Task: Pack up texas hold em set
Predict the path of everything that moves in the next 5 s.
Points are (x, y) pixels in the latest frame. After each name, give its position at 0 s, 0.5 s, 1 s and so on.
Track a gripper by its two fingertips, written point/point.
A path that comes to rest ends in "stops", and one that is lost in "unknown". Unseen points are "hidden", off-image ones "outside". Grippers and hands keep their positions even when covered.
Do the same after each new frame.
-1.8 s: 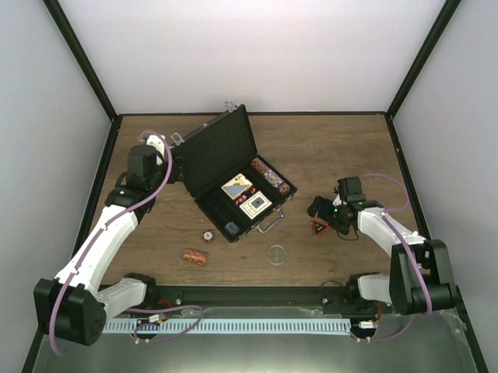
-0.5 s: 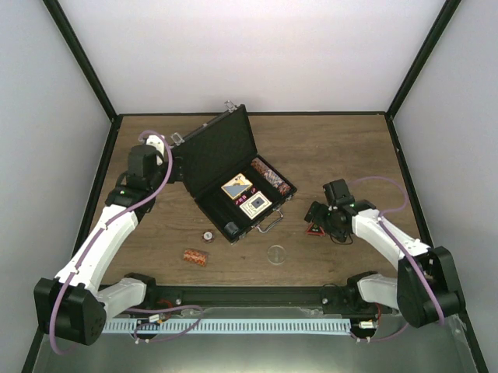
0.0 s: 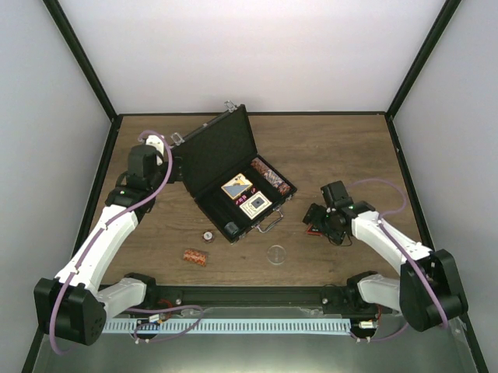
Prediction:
robot's right gripper: (306, 219)/(328, 234) (305, 223)/(327, 237) (300, 221)/(322, 233) (298, 222)/(321, 231) (298, 222)/(323, 230) (298, 222)/(324, 229) (303, 223)/(323, 228) (302, 224)/(319, 227) (273, 185)/(290, 185) (234, 184)/(251, 181) (233, 188)/(249, 186)

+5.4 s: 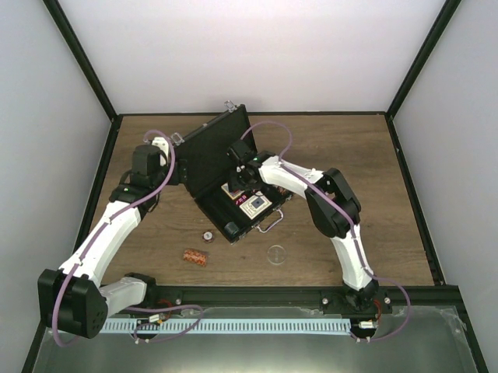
robot's right gripper: (230, 187)/(246, 185) (228, 187)/(247, 184) (223, 187)/(246, 183) (234, 177)/(261, 170) (259, 194)/(286, 190) (264, 237)/(289, 234) (262, 250)/(289, 246) (259, 257)/(286, 252) (261, 256)/(288, 251) (266, 258)/(289, 254) (268, 253)/(287, 249)

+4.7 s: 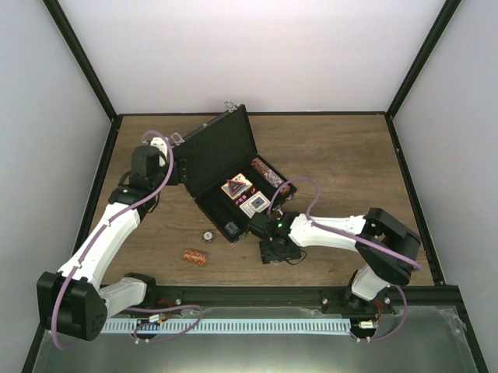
clear round dealer button: (276, 255) hidden hidden hidden hidden (255, 204) stops
robot's left gripper: (156, 161)/(185, 161) (155, 160)/(185, 161) (153, 159)/(183, 160) (152, 158)/(182, 159) (151, 158)/(182, 158) (194, 187)/(220, 186) (189, 234)/(216, 228) (179, 248)/(208, 245) (184, 252)/(213, 256) (187, 253)/(210, 257) (187, 254)/(212, 258)
robot's right gripper: (268, 257)/(288, 254) (264, 235)/(283, 233) (245, 204)/(262, 201) (246, 207)/(264, 202) (243, 204)/(268, 197) (263, 188)/(291, 185) (277, 197)/(304, 195) (275, 201)/(302, 200) stops

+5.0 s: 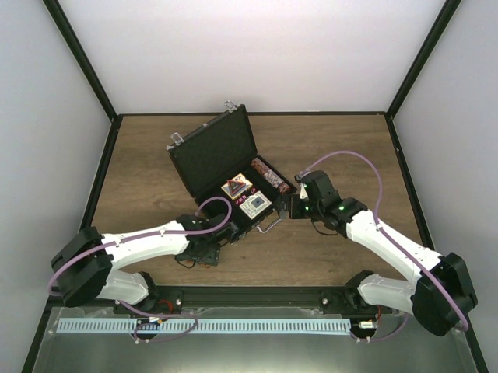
robot's left gripper: (188, 254)/(212, 258) (185, 257)/(212, 260) (186, 257)/(211, 260) (189, 256)/(211, 258) (189, 251)/(211, 253) (197, 211)/(219, 213) (205, 204)/(224, 211) (205, 210)/(224, 218) (209, 209)/(226, 219) (212, 210)/(229, 220) (204, 213)/(225, 225)

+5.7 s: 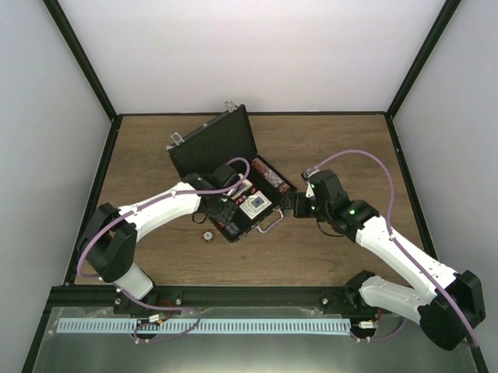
robot's left gripper: (211, 208)/(229, 216) (215, 200)/(233, 207) (207, 199)/(225, 203) (215, 209)/(229, 212) (220, 214)/(234, 216) (214, 209)/(233, 212) (219, 214)/(235, 216) (204, 202)/(231, 205) (184, 234)/(211, 231) (196, 233)/(219, 229) (199, 234)/(217, 232)
robot's right gripper: (279, 200)/(306, 200) (278, 200)/(304, 201) (278, 200)/(304, 201) (278, 200)/(304, 200) (277, 199)/(303, 199) (277, 199)/(304, 199) (278, 197)/(305, 198) (281, 195)/(307, 196) (283, 193)/(309, 195) stops

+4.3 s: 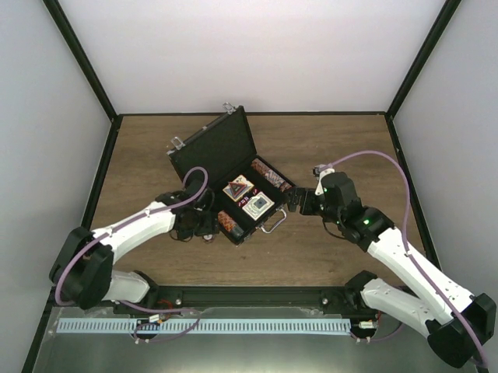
short brown poker chip stack: (208, 236) (208, 236) (208, 236) hidden hidden hidden hidden (258, 211) (259, 213) hidden hidden
robot's left gripper: (194, 233)/(218, 229) (198, 234)/(218, 230) (200, 234)/(215, 232) (198, 239)/(213, 237) (198, 239)/(210, 238) (213, 220)/(224, 220) (258, 202)/(266, 209) (257, 208)/(264, 218) (258, 211)/(265, 221) (258, 210)/(265, 221) (253, 202)/(269, 222)
robot's right gripper: (285, 191)/(312, 193) (285, 192)/(312, 194) (285, 193)/(311, 195) (284, 194)/(310, 196) (283, 194)/(310, 196) (283, 194)/(309, 196) (270, 194)/(295, 198) (258, 205)/(274, 208) (251, 211)/(262, 212) (254, 213)/(261, 214) (257, 213)/(262, 213)

